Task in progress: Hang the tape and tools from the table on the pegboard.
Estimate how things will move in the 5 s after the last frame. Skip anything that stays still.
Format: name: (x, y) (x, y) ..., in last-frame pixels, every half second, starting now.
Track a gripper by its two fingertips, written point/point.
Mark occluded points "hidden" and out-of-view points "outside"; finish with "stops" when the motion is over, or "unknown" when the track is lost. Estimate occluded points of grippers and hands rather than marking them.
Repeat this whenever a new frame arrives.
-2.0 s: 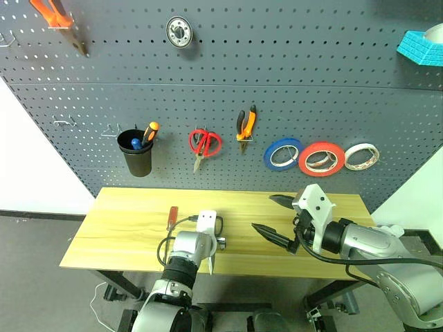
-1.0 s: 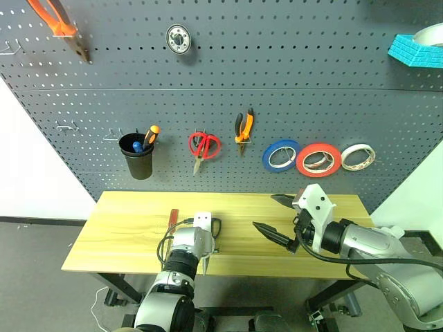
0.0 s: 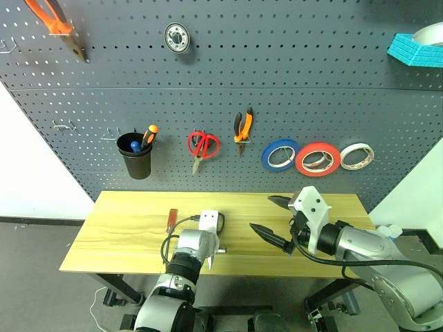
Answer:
blue-handled scissors: (211, 236) (212, 210) (208, 193) (211, 187) (207, 176) (198, 167) (202, 162) (203, 162) (207, 160) (206, 156) (206, 156)
left gripper: (207, 243)/(213, 243) (206, 217)/(211, 219) (201, 198)/(207, 201) (203, 190)/(208, 194) (197, 181)/(203, 185) (188, 175)/(195, 178) (194, 171)/(200, 173) (195, 171)/(201, 173) (199, 172)/(206, 174) (199, 167)/(205, 169) (199, 167)/(208, 169)
right gripper: (249, 223)/(267, 197) (250, 222)/(269, 196) (253, 217)/(271, 192) (259, 207)/(278, 181) (262, 204)/(281, 178) (263, 204)/(281, 179) (262, 205)/(281, 179) (262, 205)/(281, 179) (260, 203)/(278, 177) (260, 201)/(278, 174) (259, 200)/(278, 173)

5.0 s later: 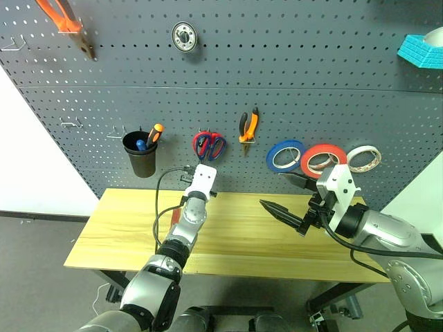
blue-handled scissors: (206, 156) (206, 155) (206, 155) (206, 155) (206, 155) (205, 155) (203, 154) (202, 153) (200, 152) (199, 150) (196, 149)
left gripper: (199, 167)/(208, 169) (187, 178)/(211, 185) (174, 195)/(200, 199) (162, 199)/(188, 201) (149, 209)/(175, 210) (149, 214)/(175, 215) (152, 221)/(176, 222) (154, 221)/(178, 222) stops
right gripper: (259, 200)/(278, 173) (260, 200)/(279, 174) (260, 202)/(280, 175) (261, 204)/(280, 178) (262, 209)/(281, 183) (262, 211)/(282, 185) (263, 212)/(282, 187) (265, 217)/(284, 191) (267, 222)/(286, 196) (269, 228)/(289, 201) (269, 229)/(290, 201)

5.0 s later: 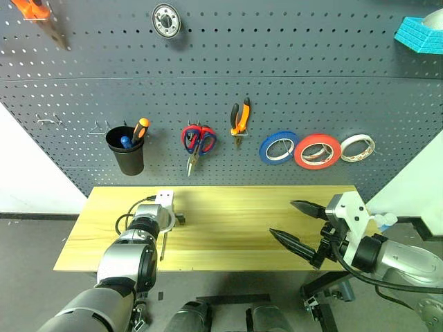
blue-handled scissors: (196, 149) (196, 149) (196, 149) (197, 149) (202, 148) (203, 148) (207, 148) (207, 148) (207, 149) stops
red-handled screwdriver: (166, 227) (168, 227) (169, 227) (170, 229) (173, 233) (174, 229) hidden (188, 185) (187, 155) (163, 114) (135, 81)
left gripper: (157, 220)/(180, 221) (164, 222)/(174, 224) (165, 223)/(173, 225) (166, 226)/(174, 228) (170, 228)/(177, 231) (173, 220)/(180, 223) (178, 204)/(185, 208) (185, 178)/(194, 182) (181, 149)/(193, 154) (157, 105)/(173, 110) (125, 73)/(143, 77)
right gripper: (269, 229)/(290, 201) (269, 228)/(289, 201) (267, 226)/(287, 199) (264, 220)/(283, 194) (261, 214)/(280, 188) (260, 209)/(279, 183) (261, 202)/(279, 175) (262, 193)/(279, 164) stops

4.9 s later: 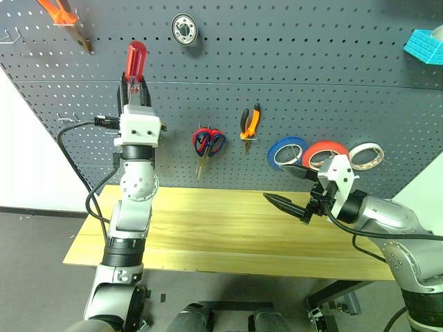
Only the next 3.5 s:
red-handled screwdriver: (134, 79) (136, 88) (138, 98) (139, 107) (138, 127) (141, 126) (142, 125) (144, 129)
left gripper: (125, 71)/(143, 75) (127, 82)/(144, 85) (130, 93)/(146, 95) (132, 104)/(146, 105) (120, 104)/(146, 105) (110, 100)/(148, 101) (102, 92)/(148, 95) (108, 105)/(152, 117)
right gripper: (262, 193)/(280, 165) (265, 203)/(282, 175) (267, 213)/(284, 185) (269, 221)/(285, 193) (269, 222)/(284, 194) (268, 220)/(284, 191) (267, 214)/(283, 186) (279, 212)/(296, 185)

